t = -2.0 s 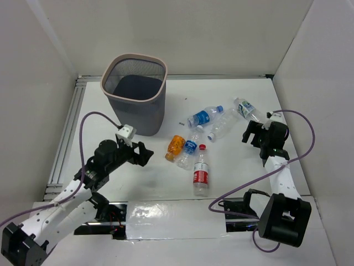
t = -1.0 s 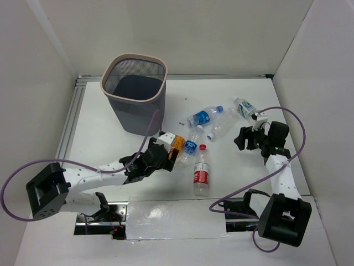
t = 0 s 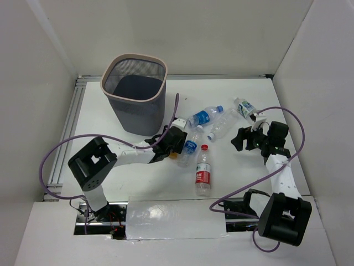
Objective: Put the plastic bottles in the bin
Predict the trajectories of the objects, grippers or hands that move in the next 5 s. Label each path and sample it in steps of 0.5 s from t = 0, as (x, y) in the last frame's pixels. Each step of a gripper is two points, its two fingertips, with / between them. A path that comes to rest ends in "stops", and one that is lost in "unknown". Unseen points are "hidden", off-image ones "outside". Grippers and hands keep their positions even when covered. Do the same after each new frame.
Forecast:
small orange bottle: (176, 147) (188, 129) (170, 70) (146, 97) hidden (139, 108) stops
clear unlabelled bottle: (223, 124) (223, 124) (223, 124) (223, 124) (223, 124) (225, 125) (227, 127) (214, 72) (158, 46) (142, 76) (142, 101)
robot's left gripper: (170, 140)/(181, 144) (182, 121)/(193, 127) (162, 66)/(176, 68) (126, 59)/(147, 57) (153, 74)/(173, 84) (184, 132)/(197, 147) (185, 139)/(198, 152) (183, 145)/(197, 157) (179, 151)/(193, 163) (177, 151)/(191, 162) (185, 148)/(198, 158)
robot's right gripper: (232, 140)/(245, 136) (230, 142)/(242, 138) (230, 142)/(242, 138) (229, 130)/(241, 129) (221, 114)/(236, 119) (220, 121)/(234, 127) (222, 124)/(230, 127) (209, 74)/(218, 69) (146, 47)/(153, 39) (137, 57)/(148, 47) (219, 52)/(227, 49)

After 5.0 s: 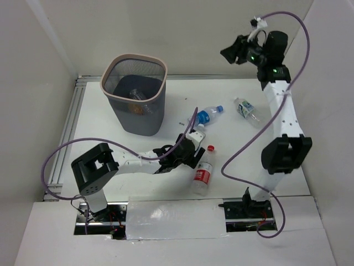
blue-label bottle with white cap: (192, 146) (195, 144) (198, 133) (166, 60) (142, 37) hidden (127, 93) stops
clear bottle with green and blue label: (250, 112) (250, 112) (250, 112) (250, 112) (250, 112) (249, 112) (250, 112) (242, 109) (179, 55) (153, 73) (136, 106)
red-label bottle with red cap: (204, 171) (218, 177) (225, 180) (226, 182) (227, 183) stops
robot's left gripper: (185, 148)/(198, 158) (188, 149)/(195, 154) (189, 139)/(197, 145) (168, 72)/(179, 75) (130, 62)/(141, 61) (132, 62)/(154, 64) (173, 115)/(189, 129) (169, 155)/(184, 168) (165, 168)/(179, 180) (167, 168)/(181, 180) (177, 157)/(189, 172)
robot's right gripper: (219, 52)/(227, 49) (236, 91)/(251, 88) (243, 100)/(258, 98) (245, 108)/(261, 106) (247, 110)/(264, 109) (246, 108)/(263, 105) (241, 112)/(256, 108) (236, 110)/(244, 107) (179, 62)/(184, 50) (140, 65)/(144, 55) (151, 56)/(161, 41)

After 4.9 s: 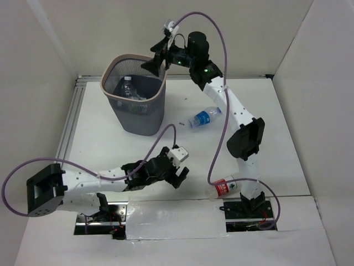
blue-label bottle with blue cap: (205, 116) (205, 116) (206, 115) (202, 107) (199, 106) (201, 103) (200, 102) (199, 99) (194, 85) (164, 41) (148, 75)
robot's left gripper: (173, 162)/(186, 176) (190, 129)/(202, 142) (196, 118)/(206, 131) (194, 124)/(200, 131) (184, 121)/(197, 130) (170, 157)/(181, 169) (161, 168)/(174, 179) (161, 169)/(174, 180) (164, 169)/(177, 180) (169, 170)/(180, 182) (168, 171)/(181, 184)
robot's right gripper: (141, 64)/(151, 49) (231, 61)/(234, 60) (235, 121)/(247, 108) (235, 130)/(246, 116) (231, 134)/(242, 121) (204, 112)/(217, 105) (197, 110)/(210, 103) (200, 110)/(208, 105) (200, 94)/(204, 90) (165, 53)/(169, 44) (135, 81)/(142, 67)

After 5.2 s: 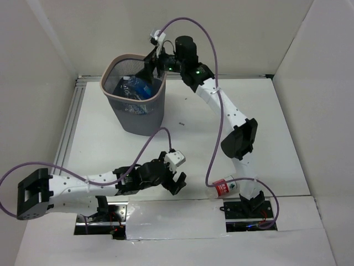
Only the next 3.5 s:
red-label bottle with red cap: (229, 185) (229, 185) (229, 185) (225, 174) (211, 146) (184, 81) (132, 68) (139, 98)
robot's left gripper: (174, 169)/(186, 183) (202, 168)/(210, 186) (217, 179)/(222, 196) (217, 179)/(222, 191) (198, 149)/(206, 160) (169, 88)/(183, 94) (124, 80)/(140, 81) (129, 71)/(151, 74)
robot's right gripper: (136, 74)/(144, 59) (226, 69)/(239, 62) (250, 95)/(264, 91) (251, 102)/(264, 98) (260, 104)/(262, 104) (258, 111)/(261, 110) (252, 119)/(262, 115) (245, 123)/(260, 117)

